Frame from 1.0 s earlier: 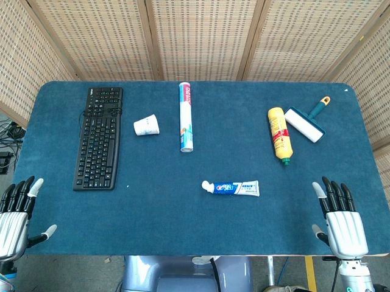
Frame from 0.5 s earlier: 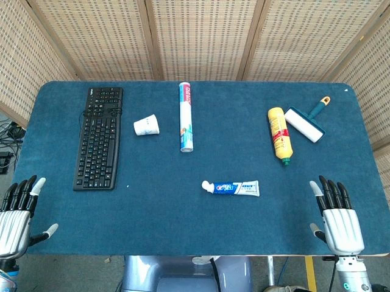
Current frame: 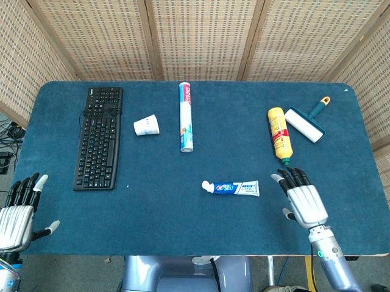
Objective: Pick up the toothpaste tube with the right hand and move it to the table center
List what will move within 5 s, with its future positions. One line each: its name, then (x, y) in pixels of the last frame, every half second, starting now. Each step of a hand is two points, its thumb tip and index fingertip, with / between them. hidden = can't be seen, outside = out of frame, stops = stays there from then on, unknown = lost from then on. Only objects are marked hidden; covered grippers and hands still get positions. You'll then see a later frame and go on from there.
blue and white toothpaste tube: (232, 188) (232, 188) (232, 188) (231, 188) (231, 187) (223, 182) (206, 175) (186, 170) (176, 165) stops
left robot hand: (58, 223)/(46, 176) (60, 221)/(49, 175) (60, 221)/(51, 175) (61, 221)/(51, 175) (62, 221)/(52, 175) (67, 219)/(58, 173) (94, 193)/(75, 145) (119, 163)/(114, 118) (144, 155)/(143, 116) (164, 152)/(161, 117) (170, 154)/(167, 120)
right robot hand: (285, 210)/(273, 176) (255, 198)/(245, 172) (242, 199)/(233, 177) (244, 197)/(236, 178) (243, 195)/(237, 179) (236, 191)/(231, 176) (221, 184)/(214, 169) (202, 180)/(195, 164) (193, 175)/(186, 159) stops

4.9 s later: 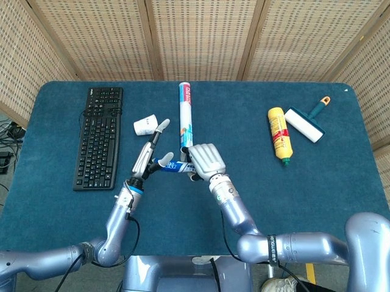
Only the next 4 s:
blue and white toothpaste tube: (172, 166) (176, 164) (175, 164) (175, 163) (179, 163) (185, 163) (191, 161) (212, 171) (209, 187)
left robot hand: (172, 154)/(168, 120) (165, 152)/(161, 119) (158, 148)/(156, 118) (154, 145)/(155, 118) (155, 144)/(158, 118) (161, 144)/(163, 118) (160, 145)/(162, 118) (119, 153)/(113, 117) (97, 175)/(79, 132)
right robot hand: (190, 175)/(183, 159) (191, 173)/(184, 158) (189, 173)/(183, 157) (190, 171)/(183, 155) (191, 170)/(183, 157) (192, 170)/(186, 160) (196, 169)/(194, 163) (216, 178)/(213, 171) (223, 190)/(210, 147)

